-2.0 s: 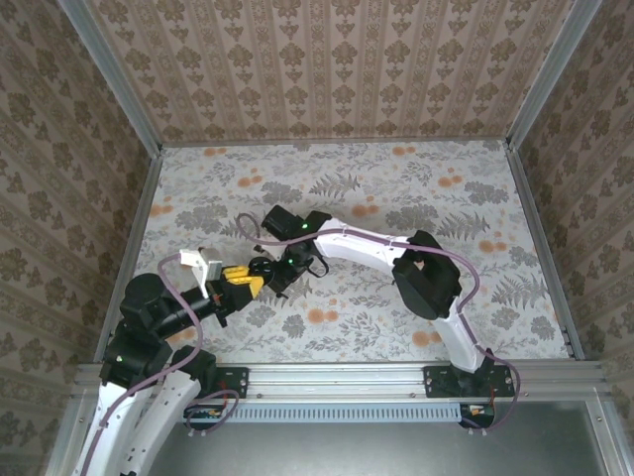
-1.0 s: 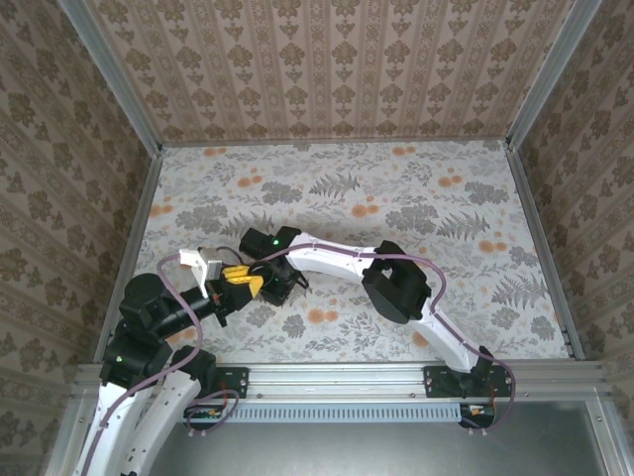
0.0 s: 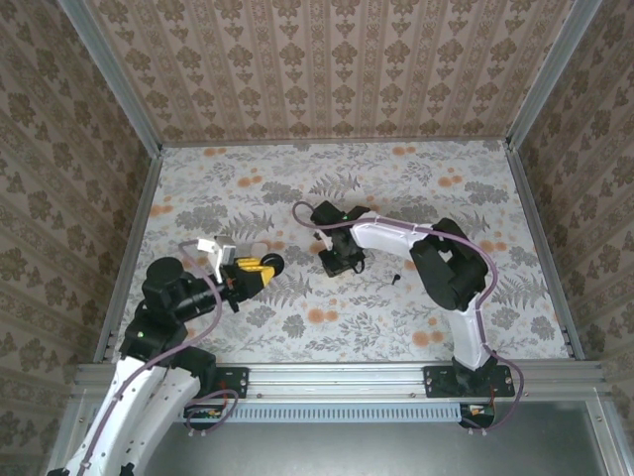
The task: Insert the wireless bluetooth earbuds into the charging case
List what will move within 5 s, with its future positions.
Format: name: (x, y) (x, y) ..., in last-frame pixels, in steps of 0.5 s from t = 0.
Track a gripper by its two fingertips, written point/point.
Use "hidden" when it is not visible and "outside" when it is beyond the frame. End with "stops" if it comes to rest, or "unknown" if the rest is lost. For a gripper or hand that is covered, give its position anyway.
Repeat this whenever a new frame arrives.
black charging case: (271, 265) (286, 261) (296, 257) (301, 260) (303, 261) (303, 262) (303, 261) (302, 260) stops
robot's left gripper: (268, 264)/(270, 267) (282, 262)/(285, 264) (295, 258)/(297, 261) (300, 260)/(301, 263) (299, 263)/(301, 266) (300, 261)/(301, 265) (299, 261)/(301, 264) (300, 260)/(301, 263) (295, 256)/(300, 266) (294, 255)/(299, 264) (299, 259)/(299, 259)
robot's right gripper: (333, 272)/(339, 269) (339, 272)/(355, 270) (321, 249)/(332, 240) (301, 253)/(312, 243) (303, 247)/(315, 238) (310, 242)/(323, 238) (315, 244)/(322, 236) (302, 259)/(305, 254) (301, 256)/(302, 254) stops

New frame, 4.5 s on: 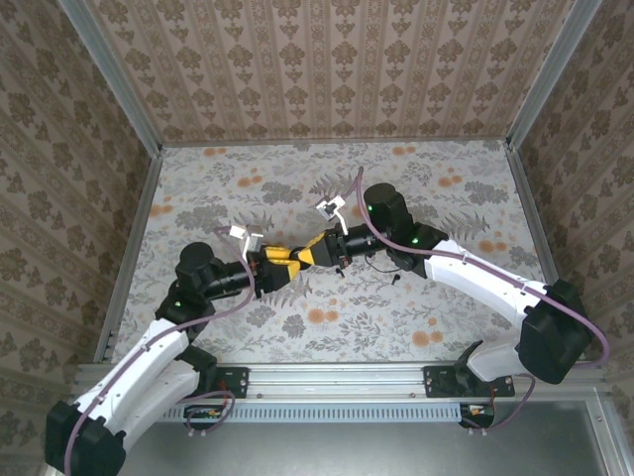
black charging case: (298, 258) (300, 256) (301, 255) (300, 256) (297, 256) (293, 258) (288, 259) (285, 258) (284, 259) (292, 257) (303, 255)
robot's left gripper: (294, 255)/(299, 264) (299, 259)/(299, 259) (297, 260)/(298, 261) (296, 261)/(296, 262) (292, 260)/(293, 261) (288, 264)/(288, 265) (284, 264)/(285, 265) (281, 263)/(282, 264) (281, 263)/(281, 264) (280, 263)/(281, 264) (297, 259)/(298, 261)
robot's right gripper: (302, 255)/(303, 253) (303, 252)/(304, 250) (302, 242)/(308, 237) (301, 242)/(309, 238) (316, 232)/(327, 229) (332, 253)/(345, 249) (328, 267)/(339, 261) (332, 272)/(342, 265) (336, 271)/(342, 268) (341, 268)/(344, 266) (351, 232)/(353, 231)

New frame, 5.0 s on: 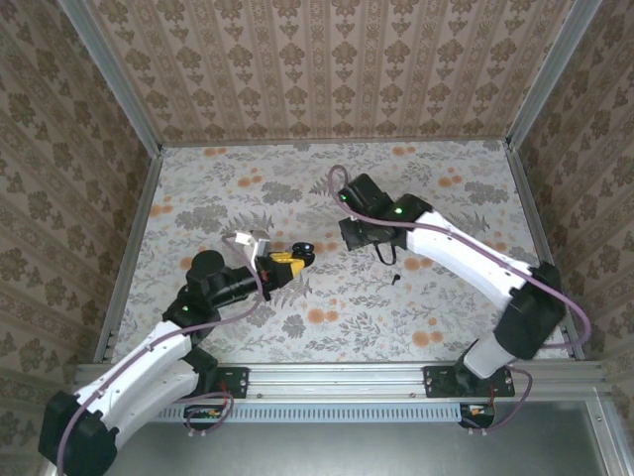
black charging case: (303, 255) (327, 234) (328, 229) stops
robot's left gripper: (298, 259)/(299, 260) (322, 239)/(323, 241) (323, 234)/(325, 236) (323, 234)/(324, 235) (324, 234)/(325, 236) (324, 235)/(326, 236) (325, 234)/(326, 236) (324, 234)/(325, 236) (324, 233)/(325, 235) (323, 231)/(324, 232) (329, 234)/(330, 236)
robot's right gripper: (351, 232)/(354, 231) (358, 212)/(360, 212) (343, 216)/(345, 215) (333, 220)/(334, 220) (328, 217)/(330, 216) (326, 218)/(328, 218) (328, 222)/(330, 222) (327, 227)/(329, 226) (324, 230)/(331, 228) (313, 234)/(331, 228) (320, 217)/(339, 214)

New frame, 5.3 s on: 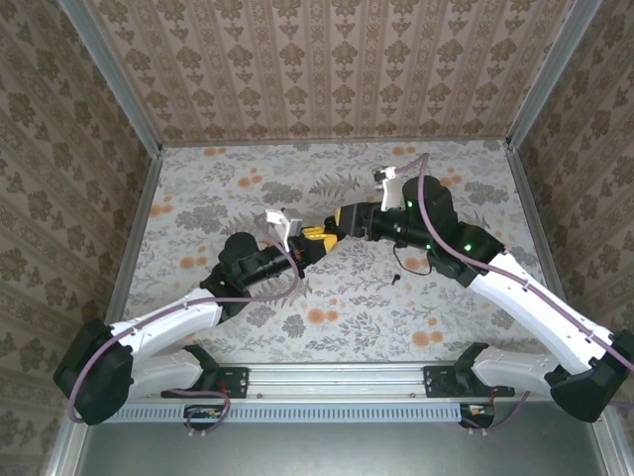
robot's right gripper: (337, 213)/(350, 212) (347, 222)/(352, 222) (341, 230)/(344, 230) (335, 235)/(338, 234) (344, 227)/(353, 226) (332, 230)/(348, 229) (325, 229)/(341, 228) (329, 231)/(337, 230) (330, 231)/(335, 230) (331, 225)/(335, 224) (335, 224)/(338, 223)

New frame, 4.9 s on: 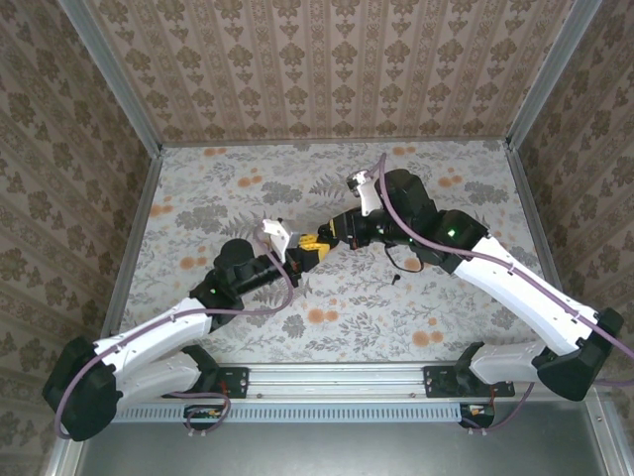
robot's right gripper: (333, 223)/(337, 222) (336, 230)/(338, 229) (332, 233)/(334, 232) (326, 237)/(334, 234) (326, 233)/(342, 226) (331, 234)/(338, 232) (331, 234)/(336, 232) (332, 233)/(336, 231) (332, 228)/(339, 227) (324, 234)/(332, 232) (324, 236)/(334, 235)

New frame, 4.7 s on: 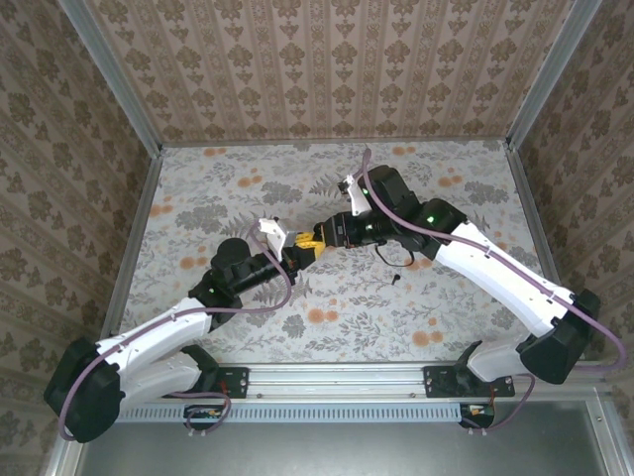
black charging case: (324, 234) (325, 236) (325, 236) (327, 236) (328, 238) (329, 240) (329, 241) (329, 241) (329, 243) stops
robot's right gripper: (324, 234)/(334, 233) (326, 237)/(334, 236) (329, 236)/(332, 235) (332, 234)/(334, 233) (334, 233)/(336, 233) (336, 228)/(338, 227) (330, 231)/(332, 230) (330, 233)/(331, 232) (328, 235)/(329, 234) stops

